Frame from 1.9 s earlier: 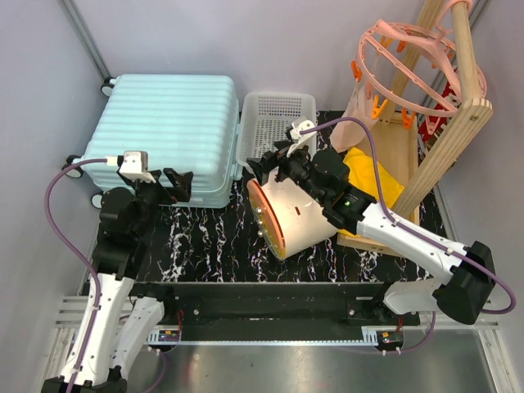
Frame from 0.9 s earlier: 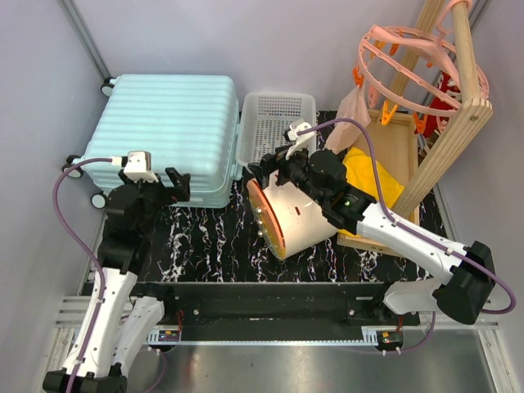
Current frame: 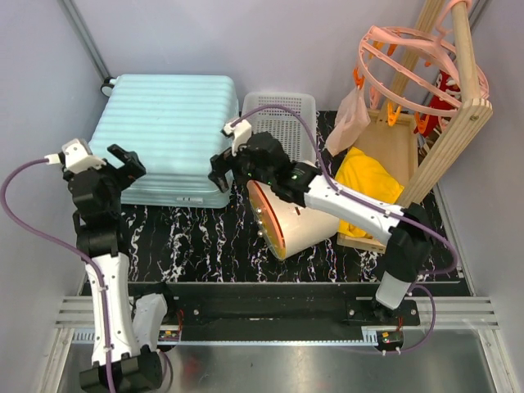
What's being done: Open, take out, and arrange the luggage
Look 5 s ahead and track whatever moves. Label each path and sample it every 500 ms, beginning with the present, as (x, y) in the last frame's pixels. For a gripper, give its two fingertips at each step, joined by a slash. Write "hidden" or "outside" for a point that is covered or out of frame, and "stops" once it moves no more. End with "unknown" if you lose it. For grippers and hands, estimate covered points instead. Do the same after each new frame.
cream cylindrical box with orange rim: (293, 210) (293, 210) (293, 210) (293, 210) (293, 210) (294, 209) (296, 208) (303, 205) (312, 199) (318, 195) (318, 195)
robot's left gripper: (105, 169)/(133, 153) (65, 182)/(85, 156) (78, 176)/(93, 154) (83, 176)/(100, 154) (84, 176)/(101, 154) (86, 174)/(103, 152) (89, 172)/(106, 151) (89, 171)/(106, 150) (89, 171)/(106, 150) (91, 170)/(111, 150) (100, 166)/(124, 149)
robot's right gripper: (211, 176)/(233, 159) (208, 186)/(230, 168) (210, 187)/(232, 172) (222, 175)/(244, 163) (235, 168)/(258, 156) (204, 218)/(226, 199) (225, 232)/(248, 218) (243, 229)/(264, 216) (251, 211)/(272, 200) (234, 218)/(254, 201) (221, 179)/(246, 166)

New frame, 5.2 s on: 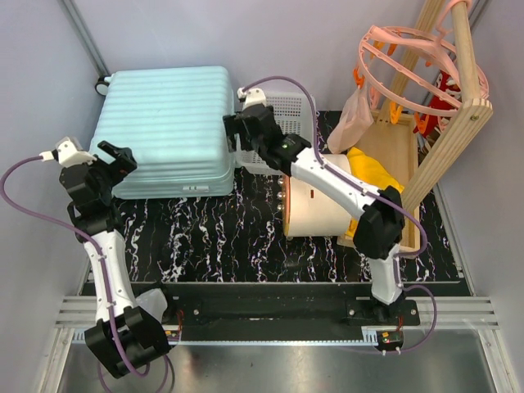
robot's left gripper: (103, 165)/(127, 149) (106, 165)/(129, 149) (106, 165)/(130, 149) (91, 172)/(114, 152) (78, 180)/(95, 155) (77, 176)/(83, 149) (85, 166)/(83, 140) (80, 164)/(80, 157) (114, 155)/(116, 148) (140, 187)/(147, 170) (165, 200)/(175, 184)
robot's right gripper: (231, 138)/(257, 132) (247, 134)/(271, 129) (242, 142)/(264, 134) (246, 135)/(269, 125) (200, 146)/(225, 126) (194, 172)/(215, 151) (211, 187)/(233, 167) (216, 190)/(240, 171) (223, 180)/(248, 164) (232, 163)/(251, 149) (247, 170)/(259, 154)

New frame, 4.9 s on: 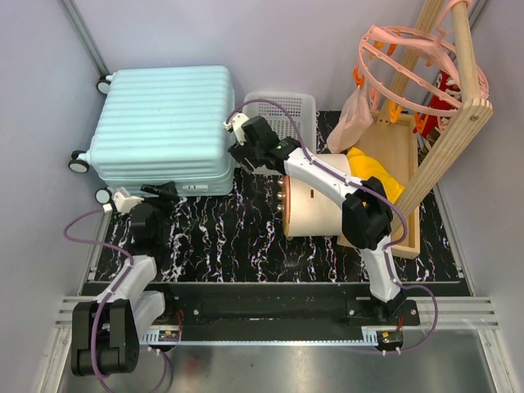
white perforated basket: (278, 133) (281, 132) (284, 131) (291, 132) (298, 133) stops
robot's left gripper: (162, 198)/(171, 182) (166, 200)/(176, 184) (167, 200)/(178, 185) (167, 201)/(178, 186) (158, 195)/(173, 180) (140, 161)/(165, 147) (84, 127)/(110, 111) (85, 130)/(110, 116) (96, 134)/(119, 119) (123, 138)/(147, 125) (119, 147)/(142, 132)
robot's right gripper: (246, 164)/(261, 149) (248, 171)/(253, 162) (256, 166)/(259, 161) (263, 163)/(266, 158) (264, 161)/(279, 143) (235, 150)/(254, 136) (216, 136)/(237, 134) (206, 145)/(228, 145) (207, 145)/(229, 145) (216, 143)/(238, 142) (231, 146)/(251, 146)

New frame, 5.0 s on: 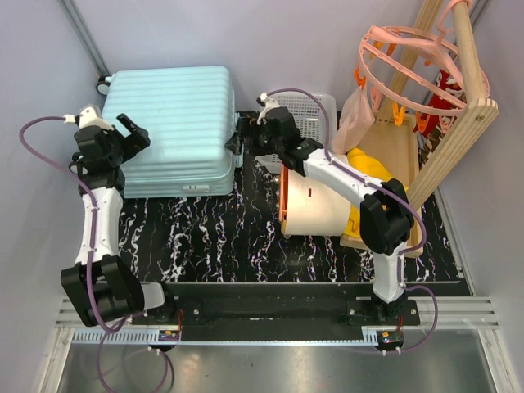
robot's left gripper: (121, 146)/(145, 131) (120, 152)/(147, 139) (120, 159)/(149, 146) (122, 158)/(150, 146) (126, 157)/(153, 145) (128, 156)/(155, 144) stops
robot's right gripper: (228, 145)/(249, 145) (244, 128)/(260, 129) (235, 152)/(248, 151) (236, 151)/(248, 152) (237, 145)/(250, 147) (237, 145)/(249, 147) (237, 147)/(249, 149) (235, 148)/(243, 149) (238, 149)/(238, 149) (243, 151)/(243, 151) (244, 150)/(244, 150)

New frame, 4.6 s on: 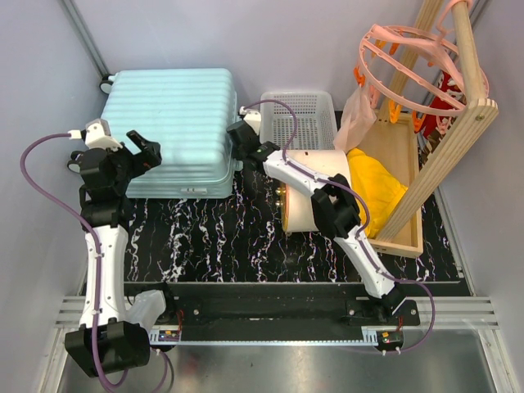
robot's left gripper: (131, 155)/(157, 143) (129, 156)/(156, 144) (126, 157)/(152, 144) (126, 157)/(152, 144) (125, 157)/(151, 144) (121, 158)/(147, 145) (113, 160)/(140, 145) (100, 176)/(122, 154) (92, 193)/(94, 166) (88, 168)/(85, 144) (89, 158)/(86, 138)

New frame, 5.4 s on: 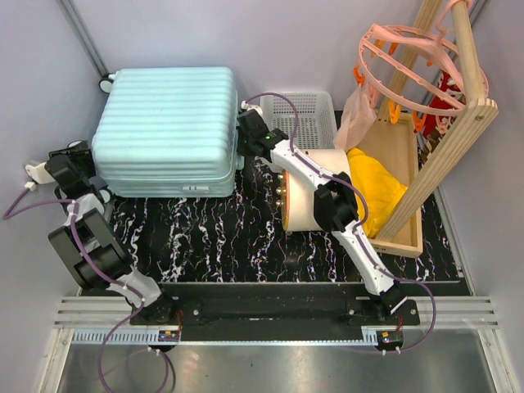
light blue ribbed suitcase: (165, 132) (177, 134) (190, 137) (193, 140) (193, 144) (192, 144) (190, 143) (182, 147) (170, 152) stops
white perforated basket: (299, 131) (303, 130) (309, 129) stops
cream cylindrical box with orange rim: (317, 190) (317, 190) (317, 190) (317, 190) (317, 190) (316, 198) (315, 210) (316, 213) (316, 212) (315, 210) (309, 203)
robot's left gripper: (89, 154)/(86, 141) (105, 150)/(104, 137) (116, 167)/(116, 153) (124, 183)/(124, 168) (130, 189)/(131, 174) (124, 191)/(125, 176) (111, 178)/(113, 162) (109, 175)/(123, 152) (117, 172)/(133, 151) (120, 176)/(135, 155) (126, 177)/(141, 157)
robot's right gripper: (243, 150)/(243, 150) (257, 145)/(257, 145) (262, 143)/(262, 143) (261, 142)/(261, 142) (261, 142)/(261, 142) (262, 147)/(262, 147) (263, 159)/(263, 159) (255, 167)/(255, 167) (236, 180)/(245, 175) (239, 114)/(263, 107) (241, 93)/(259, 92)

